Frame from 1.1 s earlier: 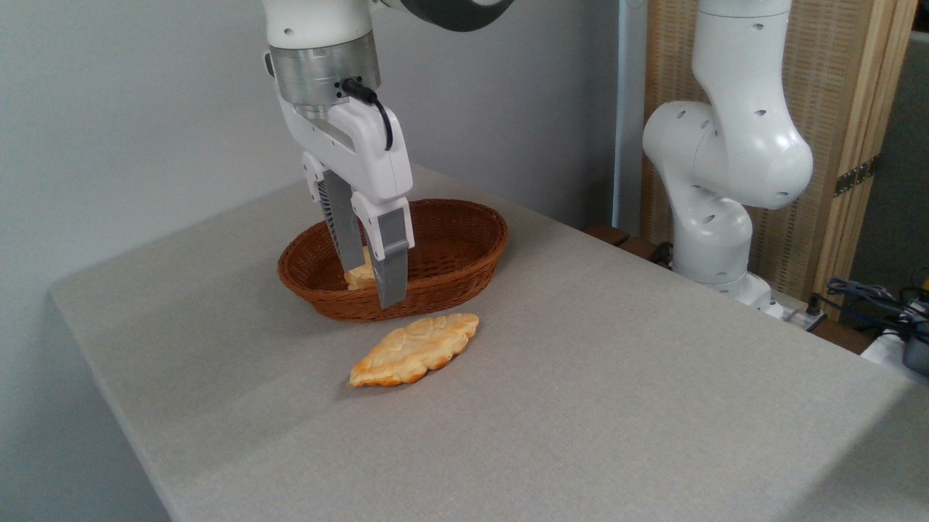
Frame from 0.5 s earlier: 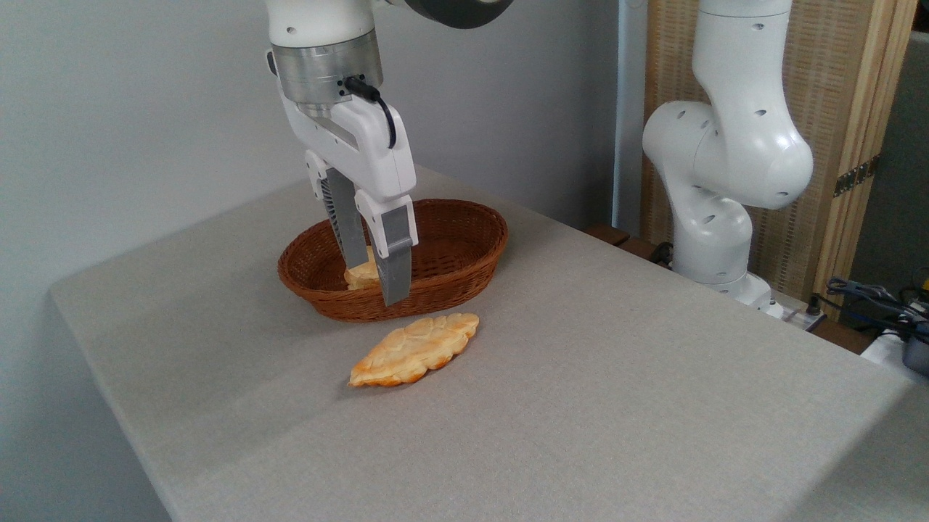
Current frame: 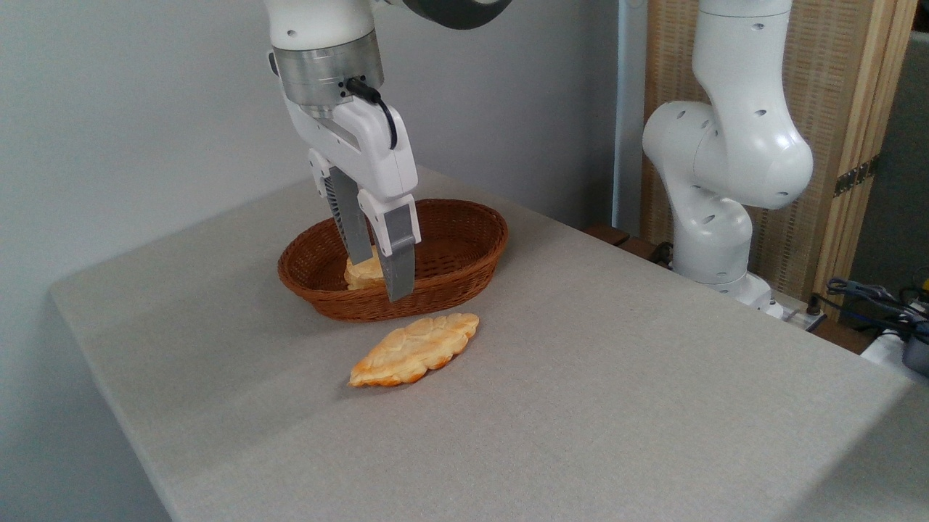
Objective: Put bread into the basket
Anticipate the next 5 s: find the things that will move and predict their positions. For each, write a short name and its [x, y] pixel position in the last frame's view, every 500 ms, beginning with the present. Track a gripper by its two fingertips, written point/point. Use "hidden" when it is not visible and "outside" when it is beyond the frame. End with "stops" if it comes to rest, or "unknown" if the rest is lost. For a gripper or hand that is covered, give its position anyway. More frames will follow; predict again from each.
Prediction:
long scalloped pastry: [415, 349] [415, 349] [415, 349] [415, 349] [415, 349] [415, 349] [414, 348] [386, 322] [393, 242] [403, 245] [413, 247]
robot gripper: [361, 261]/[401, 297] [365, 285]/[405, 324] [364, 307]/[404, 349] [363, 329]/[403, 371] [369, 342]/[407, 383] [371, 345]/[402, 381] [376, 352]/[396, 374] [347, 319]/[367, 342] [357, 241]/[377, 261] [350, 236]/[376, 261] [343, 232]/[375, 260]

